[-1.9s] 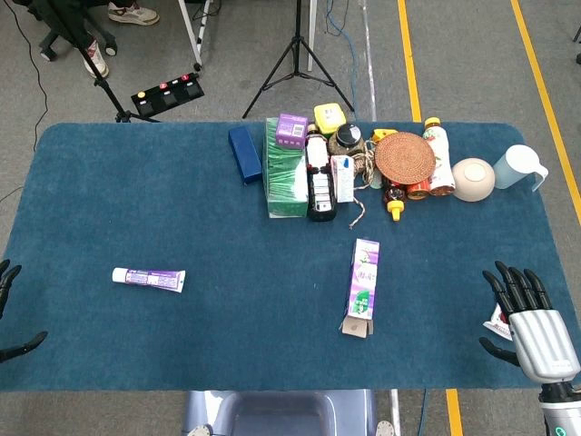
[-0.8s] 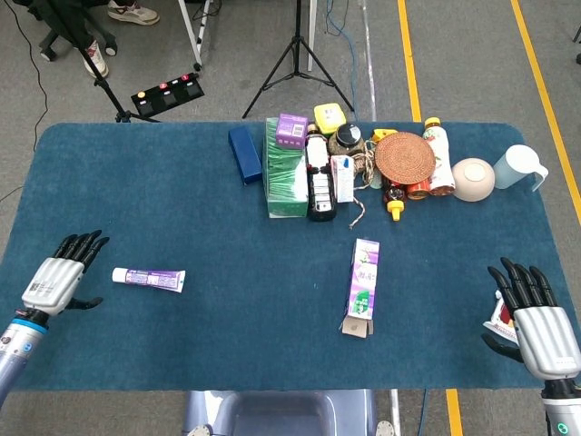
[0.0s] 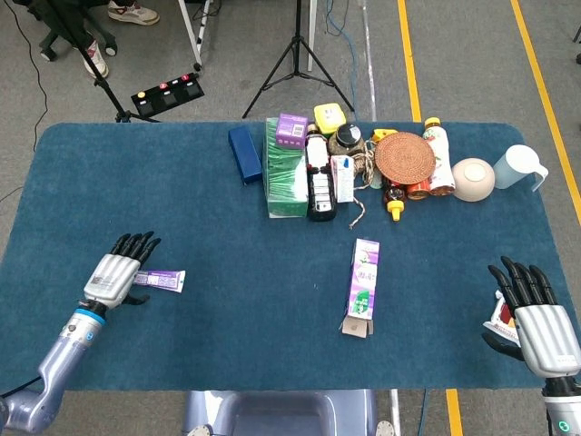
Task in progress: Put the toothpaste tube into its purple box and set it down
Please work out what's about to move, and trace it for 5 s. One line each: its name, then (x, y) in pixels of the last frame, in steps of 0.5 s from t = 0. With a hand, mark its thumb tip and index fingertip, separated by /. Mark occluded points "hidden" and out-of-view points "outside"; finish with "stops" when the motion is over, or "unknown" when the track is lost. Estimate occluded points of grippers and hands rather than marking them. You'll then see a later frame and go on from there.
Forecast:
left robot hand: (149, 297)/(161, 240) (169, 293)/(188, 235) (170, 278)/(184, 221) (154, 269)/(164, 212) (119, 278)/(130, 222) (131, 289)/(147, 235) (156, 299)/(178, 246) (146, 298)/(171, 246) (145, 297)/(172, 250) (146, 292)/(171, 245) (147, 286)/(166, 248)

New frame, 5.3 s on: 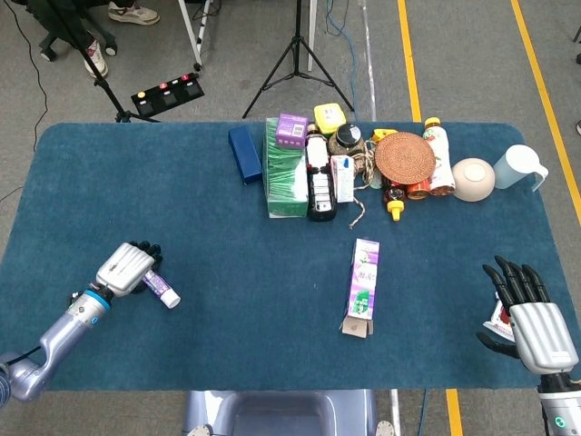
purple and white toothpaste tube: (151, 279) (147, 271) (122, 250) (88, 229) (84, 229) (83, 231) (80, 230) (80, 230) (82, 232) (77, 232) (102, 243)
long purple toothpaste box: (362, 286) (362, 286) (362, 286) (362, 286) (362, 286) (354, 280) (341, 270) (339, 268) (339, 268) (338, 274) (328, 264)
left robot hand: (147, 284)/(162, 258) (142, 278)/(153, 253) (120, 258)/(124, 237) (87, 239)/(87, 218) (85, 238)/(83, 218) (84, 240)/(82, 220) (81, 240)/(79, 220) (82, 240)/(80, 220) (84, 242)/(83, 222) (79, 241)/(77, 221) (102, 252)/(104, 231)
right robot hand: (478, 333)/(483, 266) (476, 331)/(480, 264) (468, 319)/(455, 258) (436, 305)/(398, 261) (392, 314)/(352, 279) (356, 310)/(318, 275) (337, 291)/(301, 249) (347, 279)/(315, 239) (356, 278)/(329, 243) (352, 278)/(331, 252) (346, 275)/(328, 240)

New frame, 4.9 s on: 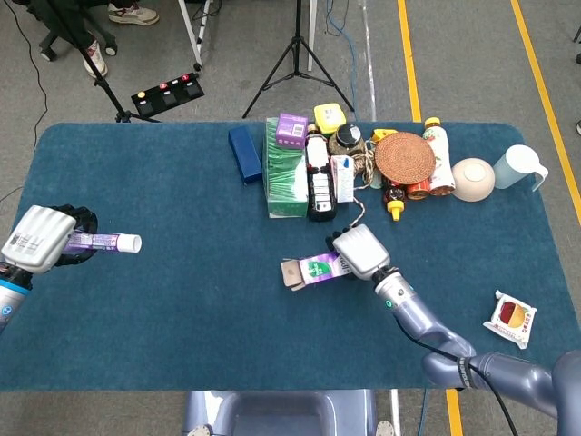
purple and white toothpaste tube: (93, 242) (140, 247) (200, 249) (224, 248) (225, 252) (229, 252) (234, 249) (235, 246) (235, 241) (240, 241) (246, 236)
long purple toothpaste box: (329, 265) (325, 258) (313, 259) (299, 263) (296, 258) (294, 257) (299, 252) (299, 253) (296, 253) (291, 253) (288, 248)
left robot hand: (93, 251)/(94, 230) (138, 256)/(143, 234) (192, 257)/(202, 234) (216, 255)/(226, 233) (217, 259)/(227, 236) (221, 258)/(231, 235) (226, 256)/(239, 233) (230, 254)/(243, 230) (228, 250)/(243, 227) (231, 250)/(246, 226) (235, 248)/(250, 221)
right robot hand: (348, 275)/(328, 242) (340, 273)/(329, 234) (328, 275)/(320, 235) (314, 282)/(307, 241) (310, 276)/(305, 236) (308, 275)/(303, 235) (313, 271)/(312, 232) (312, 273)/(310, 232) (310, 273)/(308, 232) (304, 274)/(304, 233) (296, 269)/(301, 229)

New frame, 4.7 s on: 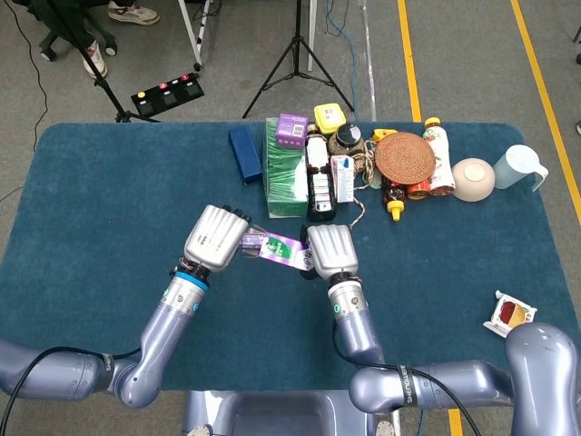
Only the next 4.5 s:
long purple toothpaste box: (289, 253) (287, 244) (284, 251) (295, 244) (314, 237) (349, 246) (356, 266) (356, 276) stops
left robot hand: (234, 249)/(250, 225) (236, 247)/(251, 219) (247, 247)/(262, 213) (242, 232)/(259, 183) (221, 216)/(235, 152) (156, 220)/(160, 152) (128, 235)/(129, 169) (113, 252)/(110, 186) (82, 288)/(69, 221) (40, 330)/(7, 263)
right robot hand: (301, 273)/(303, 233) (292, 266)/(300, 227) (289, 272)/(295, 229) (300, 266)/(309, 224) (320, 259)/(330, 219) (357, 265)/(359, 226) (369, 282)/(357, 237) (375, 290)/(352, 235) (399, 292)/(379, 232) (458, 310)/(451, 246)

